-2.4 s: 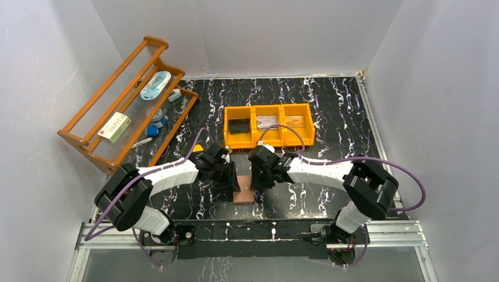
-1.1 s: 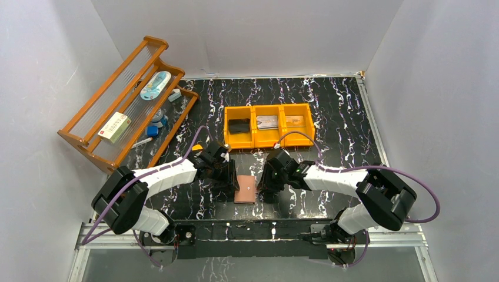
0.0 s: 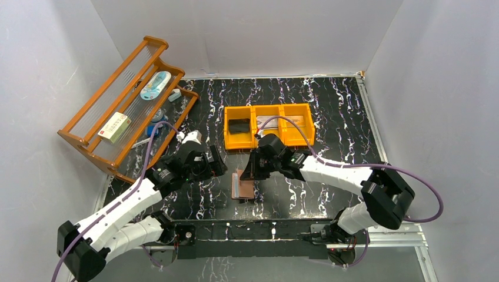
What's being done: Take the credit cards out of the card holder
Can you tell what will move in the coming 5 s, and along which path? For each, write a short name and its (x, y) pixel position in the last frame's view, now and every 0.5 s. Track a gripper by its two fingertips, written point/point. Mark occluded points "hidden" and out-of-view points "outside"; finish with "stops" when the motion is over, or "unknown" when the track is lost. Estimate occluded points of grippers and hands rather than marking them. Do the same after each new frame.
robot's left gripper: (205, 173)/(227, 168) (210, 175)/(231, 170) (228, 180)/(244, 178) (232, 184)/(246, 182) (234, 186)/(248, 184) (237, 185)/(250, 184) (239, 184)/(253, 183) (247, 184)/(258, 183) (254, 191)/(264, 192) (258, 195)/(265, 195) (254, 196)/(262, 197)
robot's right gripper: (242, 178)/(242, 178) (264, 177)/(264, 177) (273, 188)/(273, 188) (274, 192)/(275, 192) (271, 192)/(272, 192) (271, 191)/(271, 192) (270, 191)/(270, 191) (269, 190)/(271, 191) (272, 188)/(277, 190) (274, 176)/(277, 178) (261, 182)/(263, 183)

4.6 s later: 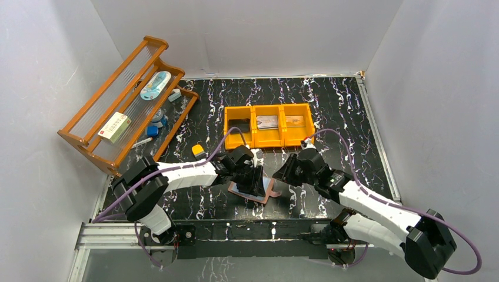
robot's left gripper: (258, 195)/(265, 196) (254, 195)/(262, 196) (238, 183)/(256, 185) (237, 187)/(254, 189) (249, 190)/(263, 192) (243, 184)/(260, 187) (236, 185)/(254, 188) (245, 187)/(260, 190) (254, 188)/(267, 191) (258, 192)/(271, 194) (255, 192)/(269, 195)
robot's right gripper: (273, 176)/(276, 177) (261, 182)/(263, 183) (262, 187)/(265, 188) (262, 187)/(265, 188) (262, 187)/(264, 188) (262, 187)/(264, 188) (262, 187)/(264, 188) (261, 187)/(264, 188) (262, 186)/(265, 188) (272, 178)/(277, 181) (267, 182)/(271, 184)

